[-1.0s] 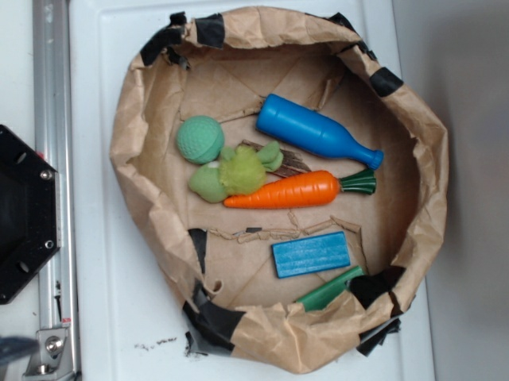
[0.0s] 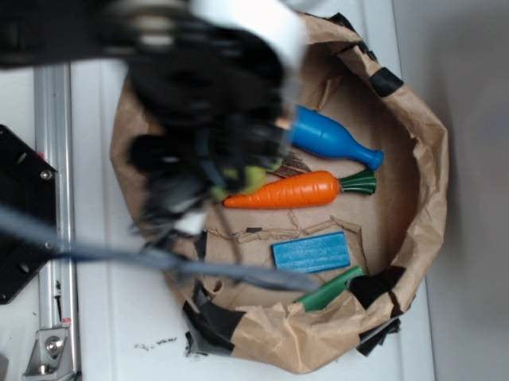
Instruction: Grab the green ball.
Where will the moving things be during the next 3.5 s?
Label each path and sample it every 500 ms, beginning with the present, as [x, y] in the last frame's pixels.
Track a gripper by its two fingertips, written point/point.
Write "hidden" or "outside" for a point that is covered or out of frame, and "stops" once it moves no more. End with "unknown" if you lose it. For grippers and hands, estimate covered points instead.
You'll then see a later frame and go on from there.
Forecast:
green dimpled ball: hidden [200, 140] [200, 140] [194, 140] [174, 133] [171, 135] [175, 144] [177, 152]
blue toy bottle: [315, 133] [315, 133] [315, 133] [307, 132] [325, 152] [335, 162] stops
orange toy carrot: [301, 190] [301, 190] [301, 190] [301, 190] [302, 202] [302, 209] stops
green plush toy: [235, 171] [235, 171] [235, 171] [222, 178] [217, 176] [216, 174] [219, 173] [222, 171]
black robot gripper: [192, 132]/[278, 125] [228, 124]/[305, 129] [235, 123]/[310, 129] [217, 128]/[287, 137] [191, 130]/[260, 143] [181, 134]/[247, 146] [181, 131]/[258, 134] [181, 127]/[269, 121]

